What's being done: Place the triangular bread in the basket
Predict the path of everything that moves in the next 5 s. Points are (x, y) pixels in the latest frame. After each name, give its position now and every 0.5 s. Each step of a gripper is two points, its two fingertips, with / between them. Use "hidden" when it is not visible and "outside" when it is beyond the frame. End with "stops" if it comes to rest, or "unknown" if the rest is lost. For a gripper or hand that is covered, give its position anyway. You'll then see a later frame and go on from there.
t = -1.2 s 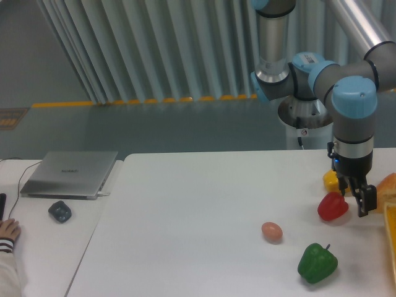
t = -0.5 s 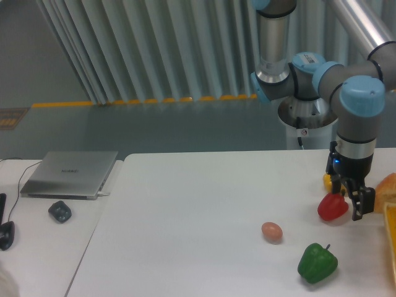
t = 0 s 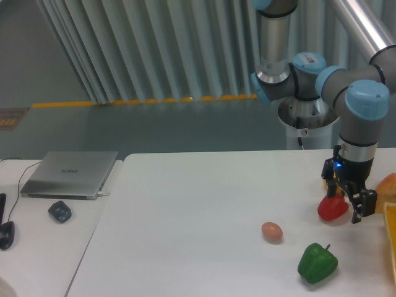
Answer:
gripper: (356, 221)/(332, 198) (358, 221)/(330, 200) (377, 195)/(358, 169) outside/(392, 154) outside outside outside outside outside outside outside

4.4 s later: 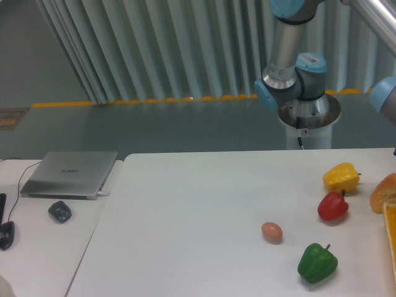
triangular golden bread: (388, 194) (389, 192) (391, 190) (392, 188) (394, 187) hidden hidden hidden hidden hidden hidden
gripper: outside outside outside outside outside outside outside outside outside outside outside/(394, 179)

